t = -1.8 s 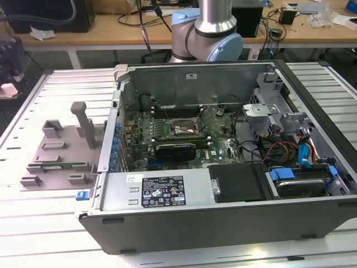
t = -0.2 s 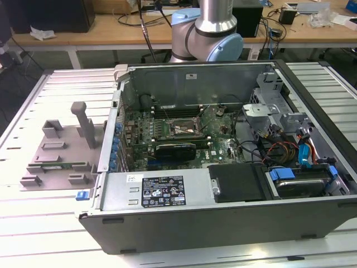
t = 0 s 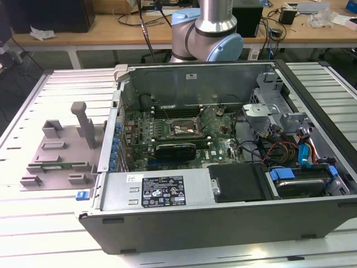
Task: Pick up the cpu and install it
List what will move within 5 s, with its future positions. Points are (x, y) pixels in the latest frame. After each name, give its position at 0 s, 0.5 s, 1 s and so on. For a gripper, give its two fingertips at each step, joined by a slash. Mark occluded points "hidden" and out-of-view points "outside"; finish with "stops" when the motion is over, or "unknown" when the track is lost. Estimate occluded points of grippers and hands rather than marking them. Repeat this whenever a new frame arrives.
square silver CPU: hidden (1, 66) (8, 66) (18, 66) (30, 65) (42, 65) (54, 65) (66, 64) (81, 64) (96, 63) (111, 63)
gripper: (8, 70)/outside (16, 70)/outside (25, 70)/(1, 71) (36, 69)/(11, 71) (46, 69)/(21, 71) (59, 69)/(34, 70) (72, 68)/(47, 70) (83, 68)/(59, 69) (99, 68)/(75, 69) (112, 67)/(88, 69) (125, 67)/(101, 68)

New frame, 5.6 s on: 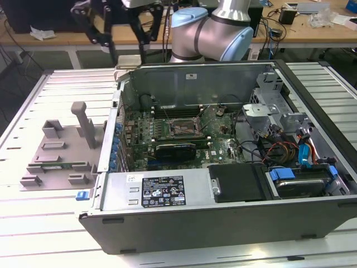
square silver CPU: (129, 62) (144, 61) (156, 61) (160, 61) (163, 62) (166, 65) (170, 69) (174, 72) (181, 79) (185, 84) (187, 91)
gripper: (144, 66)/(120, 67) (158, 66)/(135, 67) (171, 65)/(147, 67) (174, 65)/(151, 66) (175, 66)/(152, 67) (178, 70)/(155, 71) (183, 74)/(161, 75) (187, 78)/(164, 79) (191, 84)/(170, 84) (196, 89)/(175, 89) (197, 94)/(176, 95)

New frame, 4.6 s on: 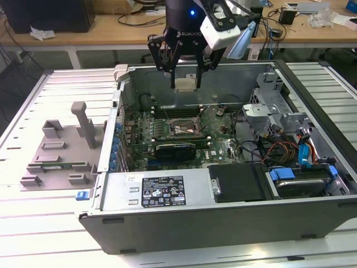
square silver CPU: (186, 85) (187, 92) (189, 96) (189, 99) (189, 98) (189, 98) (189, 99) stops
gripper: (196, 89)/(175, 90) (198, 96)/(177, 96) (198, 100)/(178, 101) (199, 102)/(179, 103) (198, 100)/(179, 102) (198, 100)/(179, 102) stops

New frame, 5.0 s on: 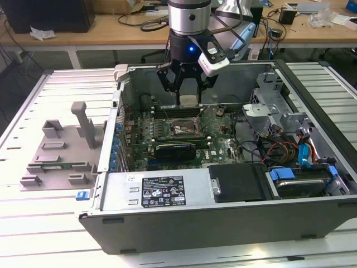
square silver CPU: (189, 101) (187, 102) (187, 103) (186, 104) (186, 106) stops
gripper: (197, 103)/(180, 104) (196, 104)/(179, 105) (195, 105)/(178, 106) (195, 106)/(178, 107) (194, 108)/(177, 109) stops

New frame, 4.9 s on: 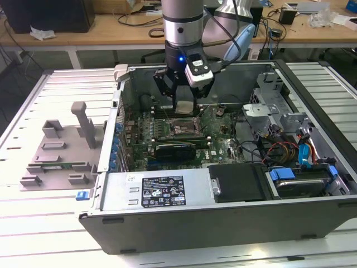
gripper: (194, 110)/(177, 109) (193, 111)/(177, 108) (193, 112)/(178, 108) (193, 113)/(178, 107) (192, 114)/(178, 107) (191, 114)/(179, 107) (191, 115)/(179, 107) (189, 116)/(180, 106) (188, 117)/(181, 107) (186, 118)/(182, 107) (185, 118)/(182, 107)

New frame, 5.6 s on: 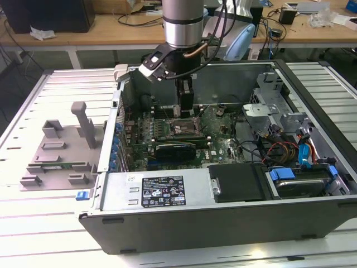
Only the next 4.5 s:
square silver CPU: (182, 111) (182, 113) (182, 115) (182, 117) (183, 119) (183, 120) (184, 122) (184, 124) stops
gripper: (186, 119)/(183, 108) (186, 120)/(184, 109) (185, 122)/(183, 111) (185, 125)/(183, 114) (186, 126)/(184, 115) (186, 127)/(184, 116) (186, 128)/(184, 118) (186, 131)/(184, 120) stops

